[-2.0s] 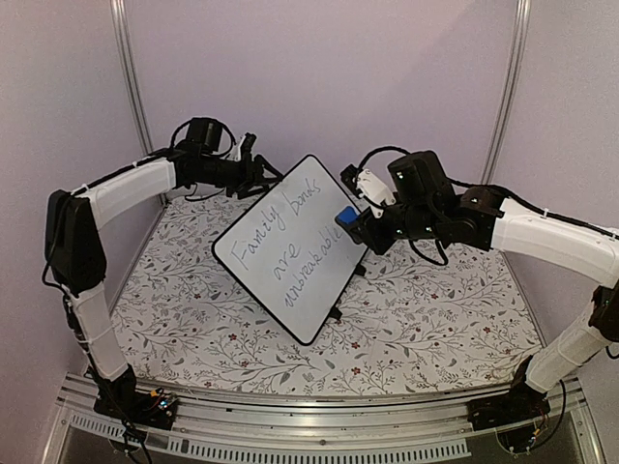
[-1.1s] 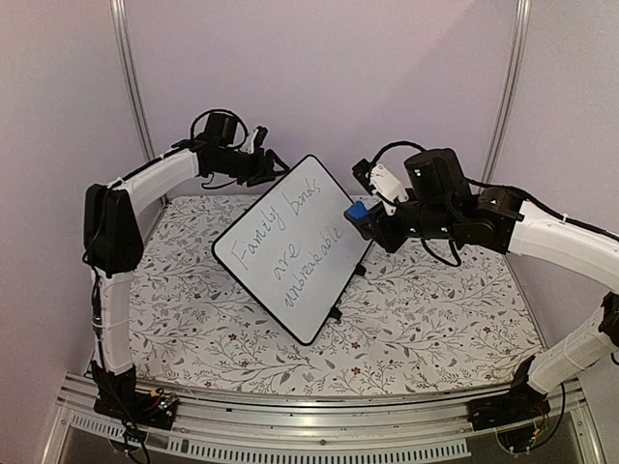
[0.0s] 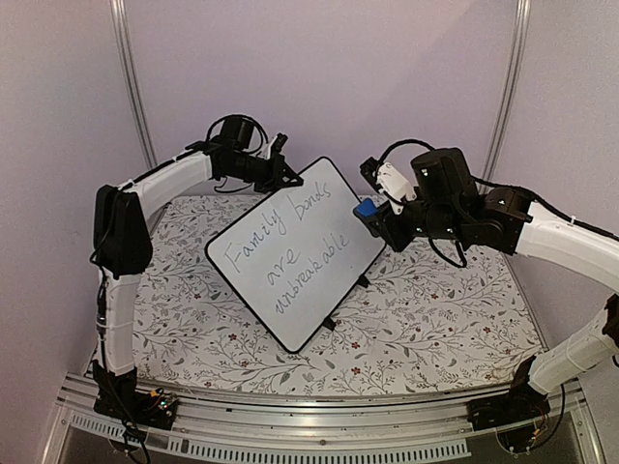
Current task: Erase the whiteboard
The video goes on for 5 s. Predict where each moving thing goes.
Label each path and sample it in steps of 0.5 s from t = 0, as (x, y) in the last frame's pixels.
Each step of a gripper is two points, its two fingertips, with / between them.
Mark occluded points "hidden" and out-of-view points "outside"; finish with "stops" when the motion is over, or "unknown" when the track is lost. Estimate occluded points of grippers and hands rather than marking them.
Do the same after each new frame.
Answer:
blue eraser: (368, 215) (362, 218) (355, 221) (342, 220) (328, 210) (307, 206) (290, 212) (286, 225) (293, 257) (297, 274) (297, 274)
robot's left gripper: (300, 184)/(301, 183) (304, 184)/(314, 179) (238, 160)/(260, 147) (201, 192)/(229, 185) (184, 189)/(213, 182) (187, 187)/(215, 181) (194, 193)/(220, 187) (186, 207)/(214, 201) (184, 200)/(212, 195) (188, 206)/(215, 201) (189, 207)/(216, 202)
robot's right gripper: (366, 222)/(376, 213) (365, 222)/(376, 213) (355, 228)/(364, 219) (338, 226)/(347, 217) (327, 221)/(337, 212) (302, 211)/(313, 202) (282, 218)/(293, 208) (279, 225)/(291, 215) (270, 229)/(283, 219) (290, 292)/(311, 268) (292, 272)/(311, 248)

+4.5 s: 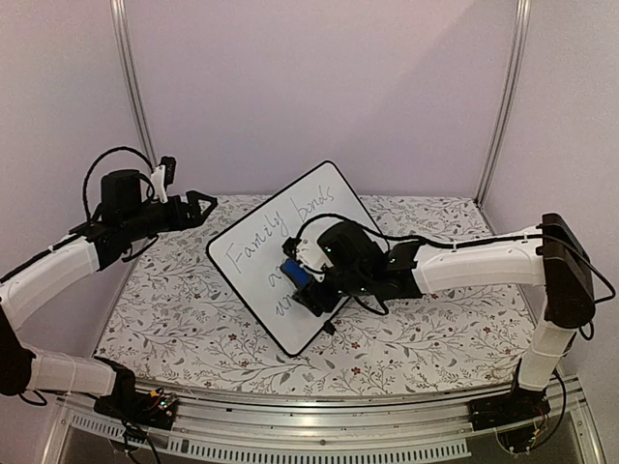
blue eraser: (297, 274) (297, 274) (297, 274) (297, 274) (297, 274) (297, 274) (297, 273) (296, 264) (294, 255) (280, 237) (264, 233)
robot's left gripper: (188, 207)/(215, 202) (189, 208)/(216, 202) (189, 207)/(216, 202) (189, 207)/(216, 202) (189, 209)/(216, 204) (189, 209)/(216, 204) (189, 209)/(216, 204) (189, 209)/(216, 204) (189, 209)/(216, 204) (194, 204)/(220, 201) (202, 219)/(224, 220)
robot's right gripper: (294, 296)/(315, 271) (291, 270)/(310, 246) (287, 271)/(304, 247) (288, 275)/(304, 254) (290, 276)/(304, 257) (290, 278)/(304, 259) (292, 276)/(302, 261) (294, 273)/(298, 267) (293, 263)/(297, 257) (270, 216)/(276, 210) (261, 239)/(266, 232)

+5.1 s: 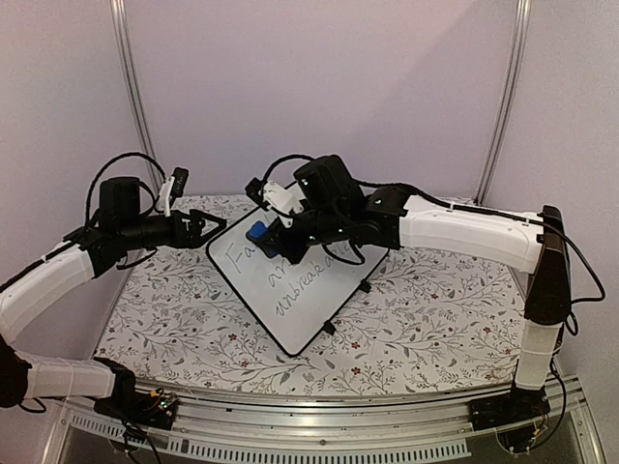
blue eraser: (262, 237) (264, 241) (258, 245) (252, 249) (247, 249) (243, 251) (239, 252) (238, 260) stops
robot's left gripper: (204, 223)/(225, 224) (208, 224)/(227, 225) (217, 231)/(227, 231) (225, 233)/(229, 233) stops
robot's right gripper: (261, 242)/(266, 235) (267, 246)/(273, 239) (251, 238)/(258, 231) (250, 253)/(256, 246) (242, 251)/(249, 243) (240, 258)/(247, 250) (236, 259)/(243, 251) (233, 269)/(240, 261) (233, 269)/(240, 260) (230, 268)/(238, 259) (244, 283)/(252, 274)

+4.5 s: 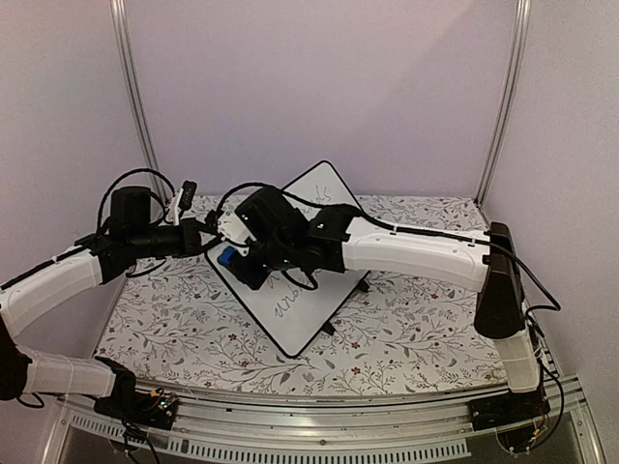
blue eraser: (234, 263) (238, 260) (241, 257) (245, 254) (253, 264) (258, 270) (248, 261) (246, 260) (250, 257) (255, 258) (265, 267)
robot's right gripper: (231, 269)/(239, 260) (244, 283)/(252, 274) (253, 291)/(260, 282) (242, 259)/(250, 250) (246, 263)/(253, 254) (257, 275)/(265, 267) (245, 263)/(253, 255) (247, 269)/(255, 260) (253, 273)/(261, 264) (248, 249)/(257, 240) (262, 270)/(271, 260)

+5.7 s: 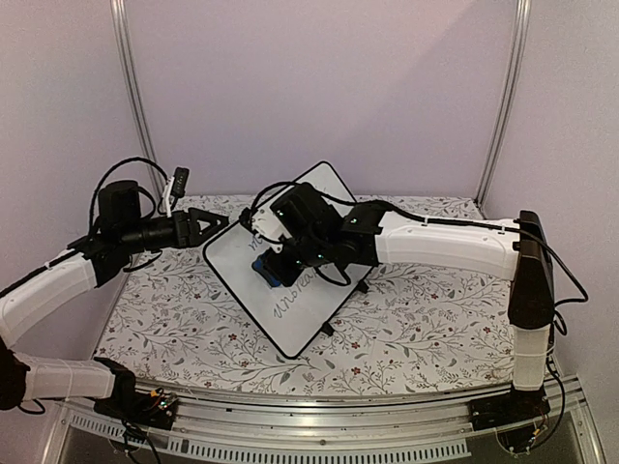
robot's left gripper: (216, 222)/(227, 220) (211, 217)/(224, 216) (209, 215)/(222, 214) (207, 213)/(220, 212) (205, 212)/(219, 211) (198, 208)/(215, 207) (191, 205)/(208, 203) stops
robot's right gripper: (263, 266)/(272, 256) (263, 266)/(272, 256) (263, 266)/(272, 256) (263, 264)/(272, 254) (262, 262)/(272, 251) (265, 260)/(274, 249) (271, 233)/(281, 223) (271, 262)/(292, 239) (286, 257)/(316, 225) (282, 264)/(309, 231) (272, 277)/(295, 243)

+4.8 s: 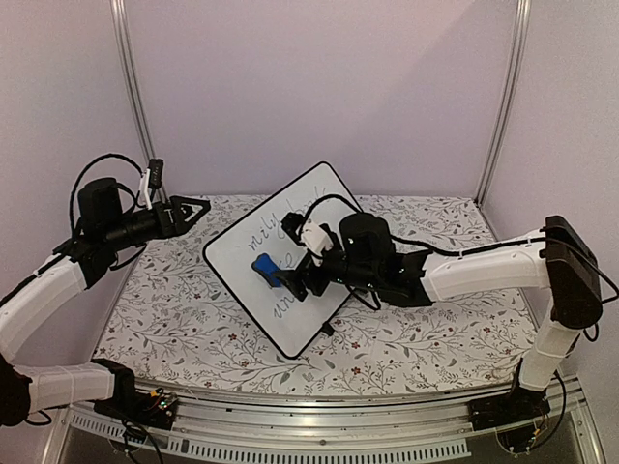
robot's right gripper: (273, 273)/(299, 239) (265, 273)/(287, 241) (264, 275)/(285, 244) (264, 277)/(284, 248) (262, 273)/(278, 251) (262, 274)/(274, 257) (263, 278)/(274, 262) (263, 278)/(273, 263) (262, 279)/(272, 264) (264, 275)/(271, 265) (268, 270)/(275, 261)

